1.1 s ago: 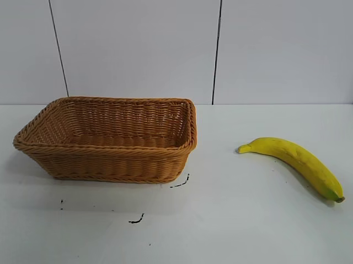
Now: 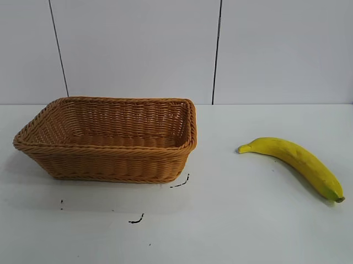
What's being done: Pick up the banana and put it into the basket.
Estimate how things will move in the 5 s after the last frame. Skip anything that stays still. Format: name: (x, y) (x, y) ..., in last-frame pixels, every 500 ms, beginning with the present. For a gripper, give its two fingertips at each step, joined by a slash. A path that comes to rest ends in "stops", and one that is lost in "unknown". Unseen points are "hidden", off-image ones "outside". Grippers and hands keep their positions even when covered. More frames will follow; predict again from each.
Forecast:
yellow banana: (298, 161) (298, 161) (298, 161) (298, 161) (298, 161) (298, 161) (298, 160) (300, 139) (297, 81) (270, 57) (181, 55)
black robot gripper: outside outside (316, 78)/(352, 73) (304, 108)/(341, 100) (292, 140)/(328, 130) (281, 169)/(317, 157) (285, 171)/(316, 161) (295, 151)/(316, 140) (292, 94)/(314, 83) (264, 69)/(285, 58) (177, 68)/(195, 57)

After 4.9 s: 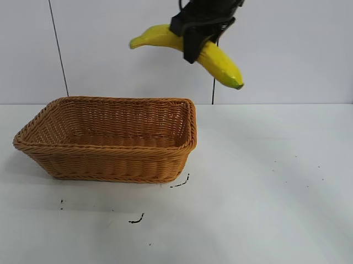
yellow banana: (193, 50) (116, 82) (114, 123) (115, 134) stops
black robot gripper: (190, 63)/(208, 50) (108, 92)/(122, 94) (106, 137)/(119, 134) (112, 137)/(106, 127) (134, 83)/(172, 72) (252, 74)/(293, 69) (268, 76)/(311, 74) (309, 70)/(337, 69) outside outside outside

